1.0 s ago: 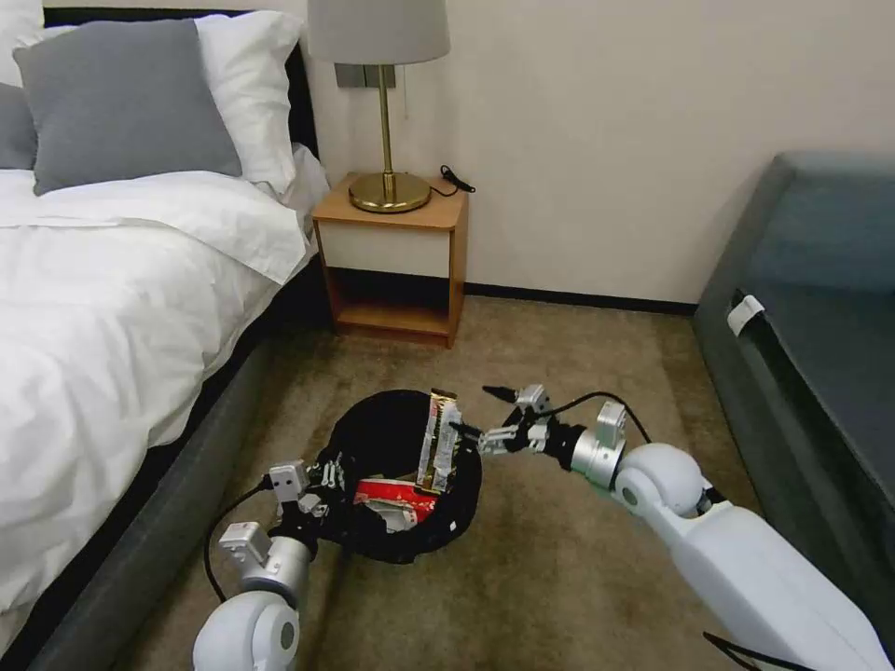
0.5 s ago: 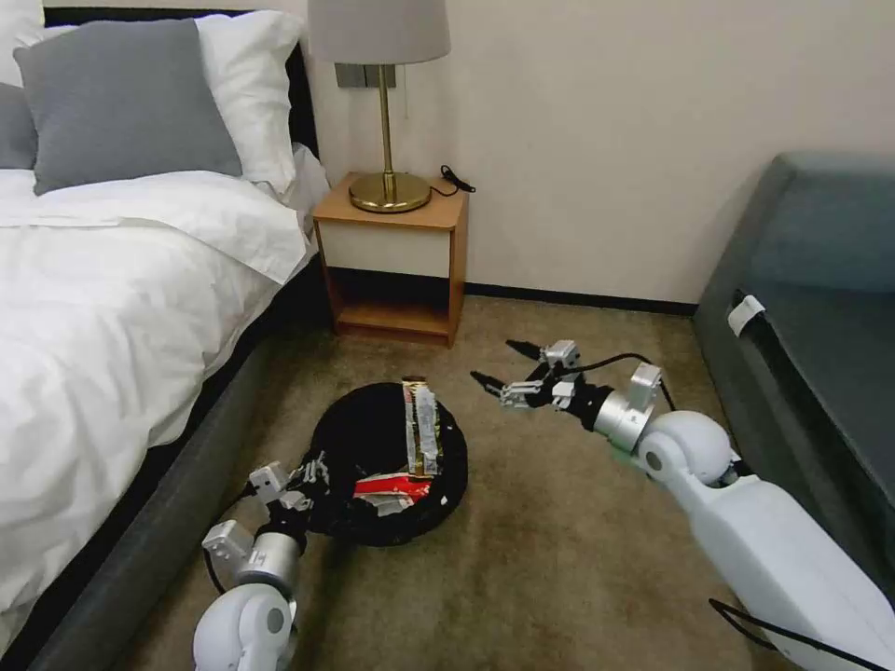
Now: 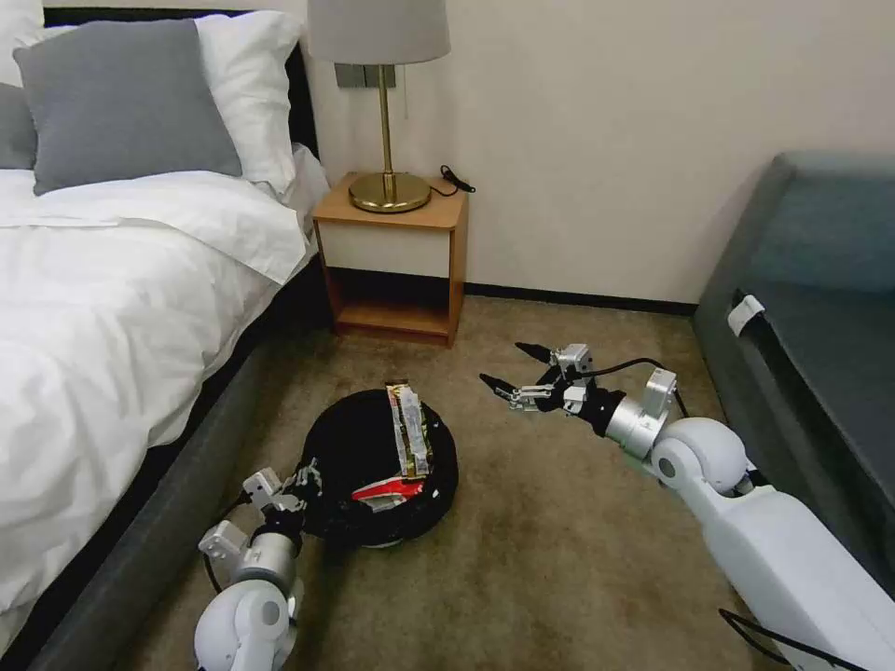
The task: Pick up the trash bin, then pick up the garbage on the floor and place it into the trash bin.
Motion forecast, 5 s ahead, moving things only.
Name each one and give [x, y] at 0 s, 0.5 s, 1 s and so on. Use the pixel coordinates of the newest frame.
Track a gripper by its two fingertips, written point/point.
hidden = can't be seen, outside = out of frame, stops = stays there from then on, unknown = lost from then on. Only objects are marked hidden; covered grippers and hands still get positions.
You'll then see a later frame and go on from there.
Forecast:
trash bin with black liner: [379, 468] [365, 479] [361, 481] [361, 481] [361, 481] [361, 481] [361, 481] [361, 481] [362, 467] [364, 453] [369, 425]
long silver foil wrapper: [408, 431] [376, 434] [369, 439] [369, 439] [369, 439] [369, 439] [369, 439] [369, 439] [371, 426] [372, 413] [376, 387]
robot's left gripper: [313, 456]/[316, 454] [295, 475]/[317, 459] [257, 494]/[308, 471] [243, 459]/[312, 458] [302, 428]/[367, 440] [327, 420]/[390, 431] stops
robot's right gripper: [520, 347]/[486, 378] [519, 348]/[485, 379] [527, 336]/[490, 363] [577, 343]/[537, 340] [591, 411]/[551, 394] [592, 429]/[554, 407] stops

